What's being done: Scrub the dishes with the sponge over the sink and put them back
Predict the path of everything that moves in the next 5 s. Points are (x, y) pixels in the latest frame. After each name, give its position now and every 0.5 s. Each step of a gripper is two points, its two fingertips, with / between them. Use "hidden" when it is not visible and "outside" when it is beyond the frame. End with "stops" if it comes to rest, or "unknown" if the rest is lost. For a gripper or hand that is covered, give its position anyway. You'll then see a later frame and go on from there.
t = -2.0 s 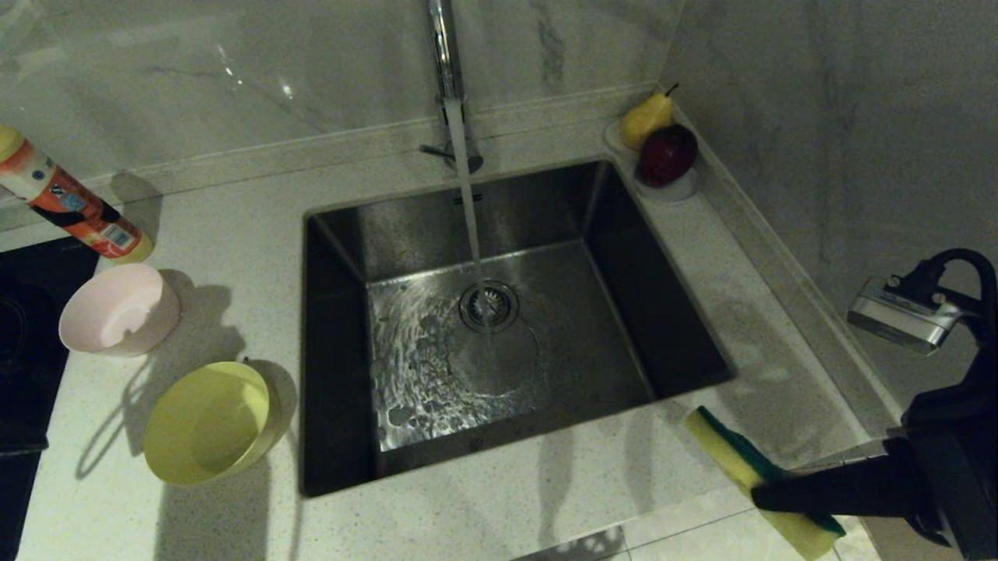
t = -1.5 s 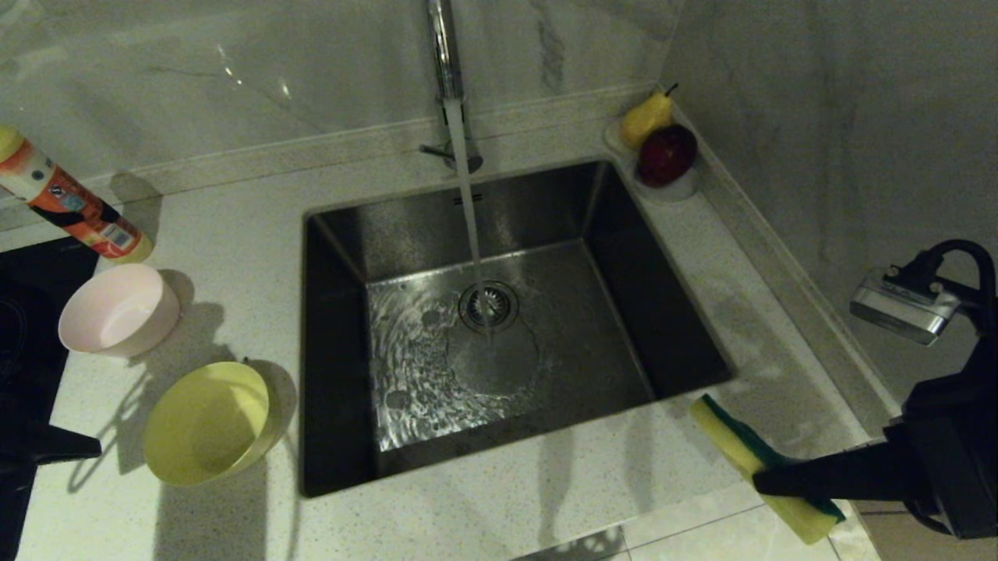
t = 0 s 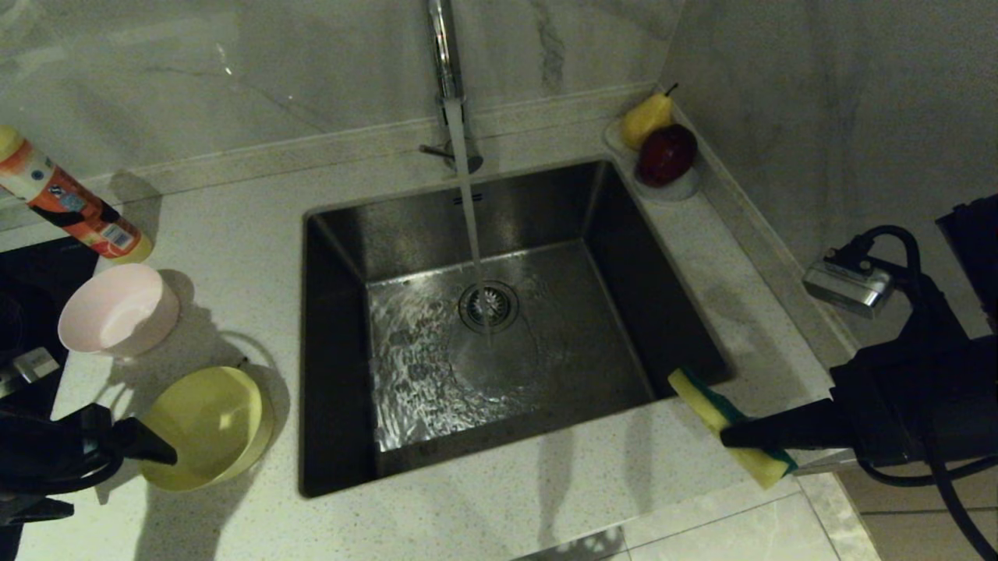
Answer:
yellow bowl: (204, 429) (200, 434) (196, 439) (189, 433) (192, 391) (234, 317) (308, 301) (384, 289) (460, 277) (434, 270) (408, 263)
yellow and green sponge: (733, 429) (741, 428) (749, 427) (759, 429) (770, 446) (781, 487) (777, 461) (772, 431) (767, 400) (787, 417) (807, 433)
robot's left gripper: (64, 513)/(170, 456) (94, 518)/(198, 460) (101, 517)/(181, 475) (139, 485)/(141, 484) (128, 425)/(129, 424) (192, 357)/(193, 356) (321, 298)/(322, 298) (400, 301)/(400, 300) (423, 302)/(423, 301) (428, 312)/(429, 312) (391, 300)/(392, 299)
robot's right gripper: (727, 444)/(728, 444) (731, 442)/(732, 442) (741, 442)/(742, 442) (753, 444)/(754, 444) (763, 462)/(764, 462) (774, 506)/(774, 506) (761, 475)/(762, 475) (756, 447)/(757, 447) (759, 416)/(760, 416) (778, 417)/(779, 417) (794, 436)/(794, 436)

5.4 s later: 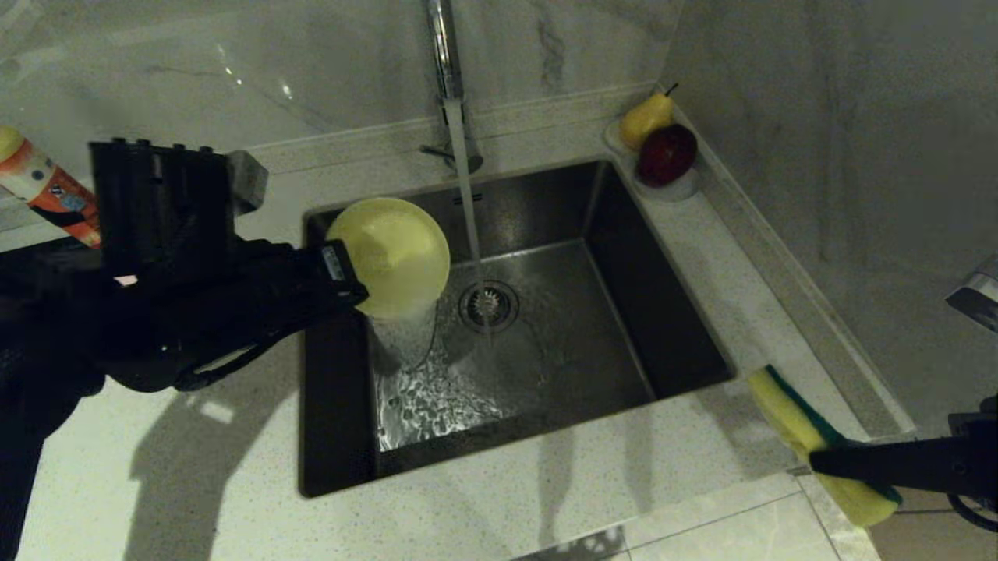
yellow bowl: (387, 257) (328, 171) (292, 139) (297, 170) (338, 274) (373, 361) (400, 339) (401, 359) (410, 372) (420, 396) (423, 421)
yellow and green sponge: (823, 446) (807, 467) (793, 489) (793, 492) (773, 479) (682, 460) (536, 415) (472, 388) (462, 380) stops
robot's left gripper: (340, 268)/(341, 268) (280, 189)/(281, 188) (232, 140)/(234, 140) (226, 138)/(228, 138) (288, 286)/(289, 286) (325, 348)/(327, 348) (347, 336)/(349, 336) (348, 350)/(350, 350) (356, 355)/(358, 355) (368, 372)/(369, 373) (370, 389)/(371, 389)
robot's right gripper: (814, 465)/(814, 465) (798, 485)/(798, 485) (781, 505)/(781, 505) (788, 536)/(788, 536) (786, 490)/(785, 490) (672, 485)/(671, 485) (527, 438)/(528, 438) (461, 404)/(463, 404) (446, 391)/(448, 392) (445, 373)/(446, 373) (445, 376)/(446, 376)

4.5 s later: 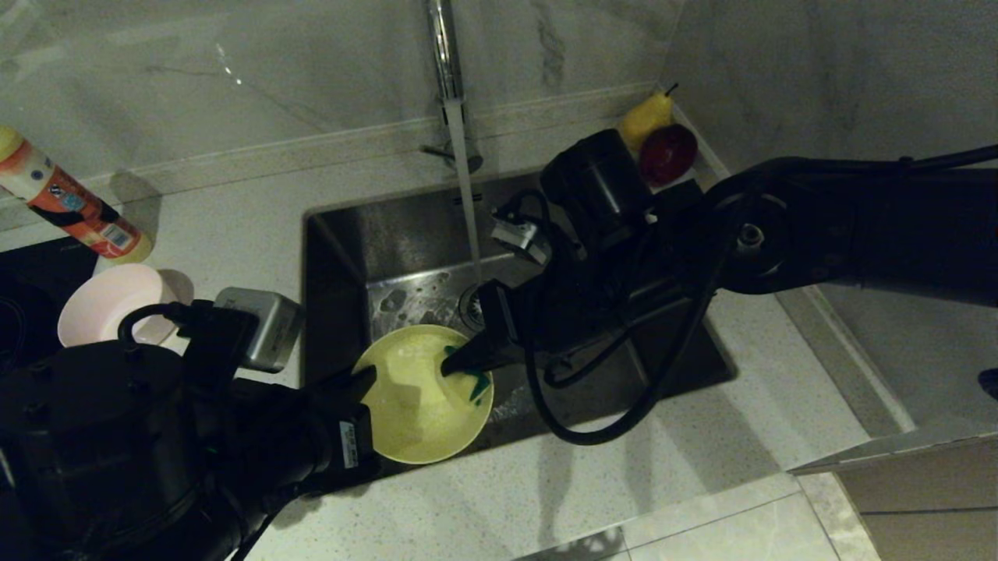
yellow bowl: (419, 394) (422, 419) (421, 418) (419, 415) (417, 413) (413, 412) (414, 411) (416, 406) (414, 402) (412, 404) (409, 408)
yellow and green sponge: (460, 372) (461, 375) (440, 400) (418, 426) (410, 444) (437, 429) (441, 401) (423, 397) (430, 429) (448, 418) (437, 398)
robot's right gripper: (444, 374)/(446, 375) (446, 375)/(448, 375) (416, 402)/(417, 402) (390, 442)/(392, 442) (396, 476)/(398, 476) (425, 456)/(427, 456) (433, 405)/(435, 405) (407, 412)/(408, 412) (414, 453)/(416, 453) (448, 441)/(450, 441) (426, 402)/(428, 402)

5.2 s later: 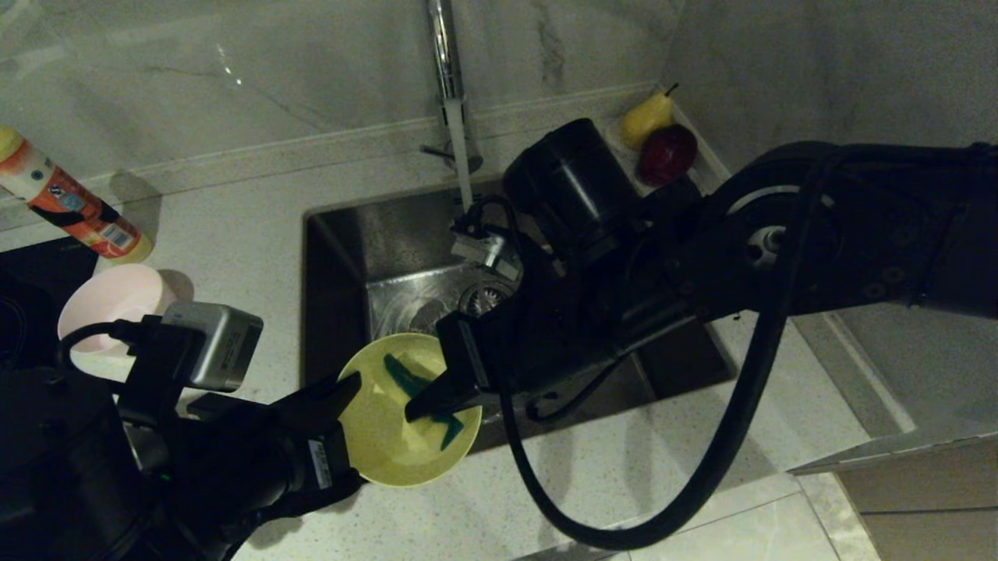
yellow bowl: (409, 408) (409, 403) (412, 400) (402, 419) (396, 413) (399, 409) (379, 395) (315, 389) (209, 399) (161, 464) (207, 439)
yellow and green sponge: (418, 404) (408, 459) (448, 446) (428, 400) (385, 447) (442, 403) (492, 350) (626, 293) (685, 329) (702, 372) (688, 362)
robot's left gripper: (350, 379)/(352, 379) (351, 373)/(352, 373) (352, 372)/(353, 372) (341, 392)/(342, 393) (342, 381)/(343, 381) (338, 378)/(340, 379) (325, 375)/(326, 375) (263, 385)/(264, 385) (143, 403)/(144, 403) (86, 477)/(88, 476) (141, 456)/(143, 455)
robot's right gripper: (405, 423)/(407, 423) (393, 485)/(395, 485) (434, 469)/(436, 468) (406, 418)/(408, 418) (370, 472)/(372, 471) (426, 425)/(428, 425) (472, 373)/(474, 373) (618, 297)/(619, 298) (674, 347)/(674, 348) (692, 392)/(692, 392) (676, 381)/(677, 381)

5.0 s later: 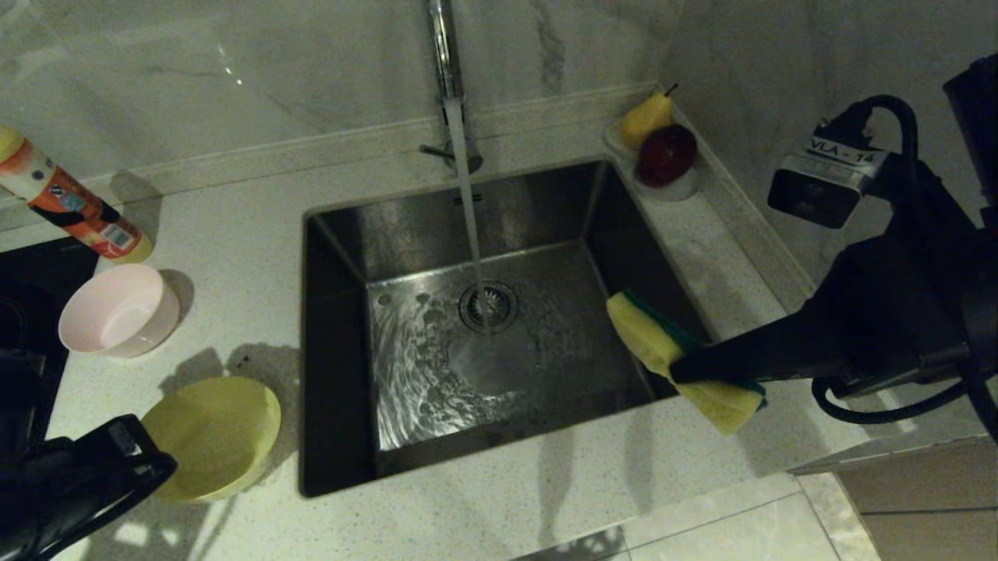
yellow bowl: (207, 439) (207, 417) (207, 412) (210, 403) (207, 401) (204, 398) (203, 397) (201, 394) (204, 374) (293, 327) (382, 281)
yellow and green sponge: (688, 362) (677, 367) (663, 365) (655, 360) (653, 361) (651, 363) (651, 364) (653, 370) (664, 376) (694, 367) (725, 358)
robot's left gripper: (141, 456)/(143, 455) (149, 451)/(151, 450) (152, 446)/(154, 445) (160, 436)/(161, 435) (138, 441)/(162, 426) (122, 459)/(191, 412) (126, 470)/(200, 417) (161, 438)/(163, 436) (144, 401)/(146, 399) (202, 315)/(203, 314) (339, 287)/(340, 287)
robot's right gripper: (676, 381)/(677, 381) (669, 386)/(669, 387) (654, 383)/(654, 384) (644, 378)/(644, 379) (644, 384)/(644, 385) (642, 384)/(642, 385) (641, 382)/(642, 383) (644, 384)/(644, 385) (651, 396)/(652, 397) (660, 389)/(661, 389) (707, 373)/(707, 374)

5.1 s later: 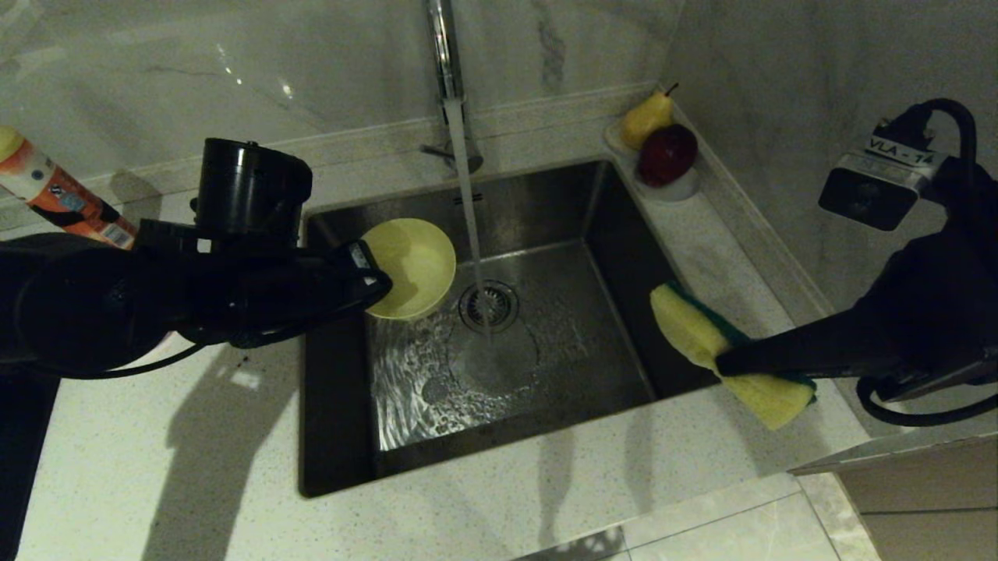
yellow bowl: (405, 268) (438, 265) (459, 272) (474, 287) (475, 288) (445, 261) (406, 228) (378, 189) (354, 146) (312, 106) (292, 94)
yellow and green sponge: (733, 355) (772, 336) (774, 327) (782, 324) (787, 341) (800, 356) (814, 362) (824, 369) (827, 382) (811, 399) (806, 399)
robot's left gripper: (363, 284)/(364, 283) (403, 277)/(404, 277) (423, 284)/(424, 283) (437, 298)/(438, 297) (437, 297)/(438, 296) (403, 268)/(404, 268) (356, 227)/(358, 227) (332, 182)/(334, 182) (300, 128)/(302, 128) (256, 82)/(258, 82) (243, 91)/(246, 91)
robot's right gripper: (723, 372)/(723, 373) (767, 350)/(766, 351) (763, 341)/(762, 342) (773, 338)/(772, 339) (777, 354)/(777, 355) (794, 376)/(793, 377) (799, 375)/(799, 376) (816, 379)/(815, 380) (817, 396)/(816, 397) (801, 413)/(801, 414) (796, 416)/(795, 417)

